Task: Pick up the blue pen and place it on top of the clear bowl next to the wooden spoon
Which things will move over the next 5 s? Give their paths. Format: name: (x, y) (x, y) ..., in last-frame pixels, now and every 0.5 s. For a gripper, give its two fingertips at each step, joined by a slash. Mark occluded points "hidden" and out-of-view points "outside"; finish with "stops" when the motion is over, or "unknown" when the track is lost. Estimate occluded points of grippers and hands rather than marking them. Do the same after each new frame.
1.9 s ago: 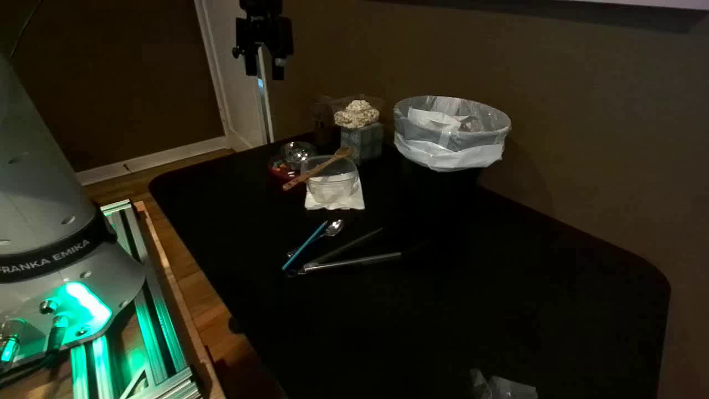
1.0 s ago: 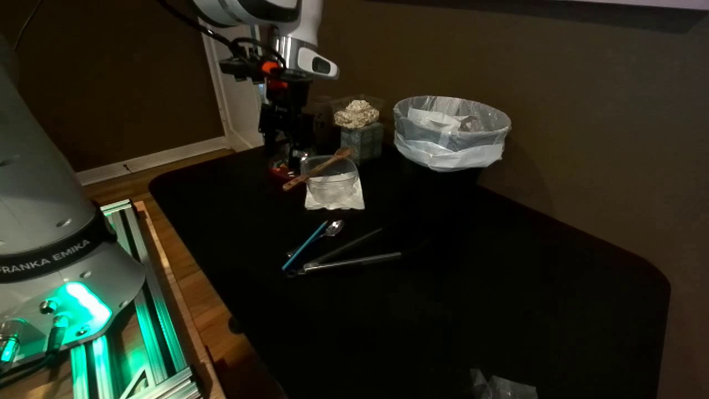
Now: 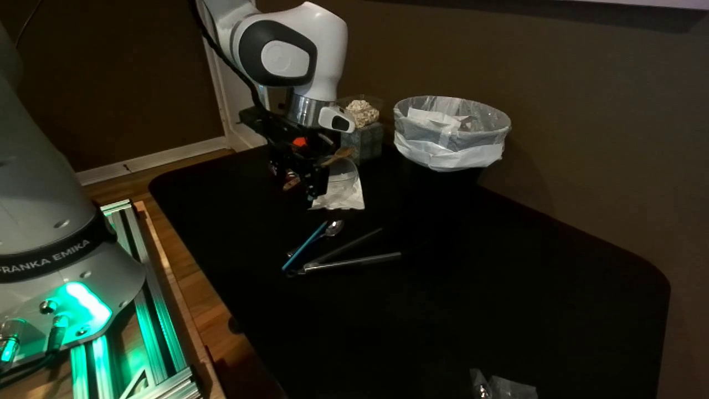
blue pen: (305, 245) (305, 245) (305, 245) (305, 245) (304, 245) (305, 236) (310, 213) (308, 177) (294, 166) (294, 164) (299, 158)
gripper: (307, 206)/(281, 187) (302, 223)/(275, 202) (317, 222)/(291, 204) (321, 233)/(304, 221) (316, 237)/(312, 234) (317, 231)/(314, 230) (322, 203)/(319, 202) (319, 166)/(317, 165) (302, 156)/(299, 155) (303, 157)/(300, 156) (310, 154)/(308, 153)

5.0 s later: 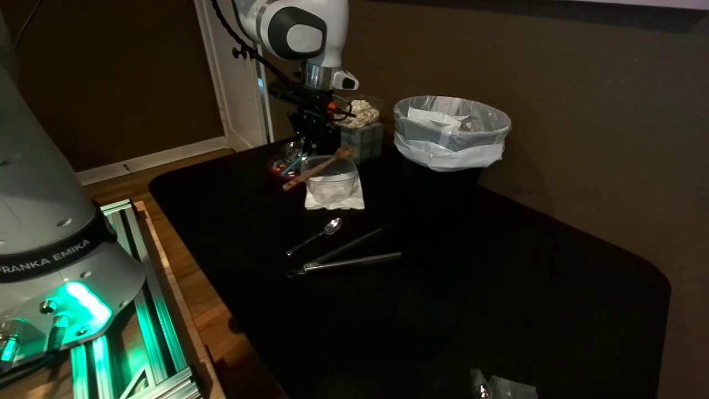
blue pen: (299, 158) (314, 158) (320, 159) (327, 161) (331, 166) (334, 167) (337, 168) (341, 169) (345, 171) stops
gripper: (310, 154)/(308, 153) (324, 153)/(321, 152) (329, 153)/(327, 152) (337, 155)/(334, 154) (339, 163)/(336, 161) (342, 163)/(339, 162) (351, 163)/(349, 162) (351, 165)/(348, 164) (354, 168)/(351, 167) (358, 167)/(351, 165) (362, 166)/(341, 158)

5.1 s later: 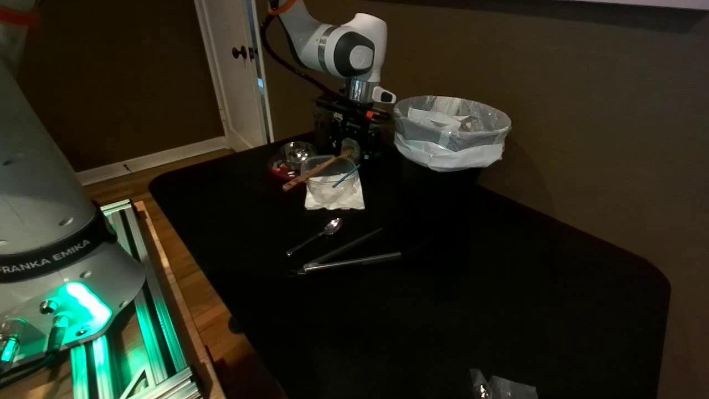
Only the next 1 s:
gripper: (363, 165)/(339, 157) (357, 155)/(331, 146) (334, 135)/(307, 124)

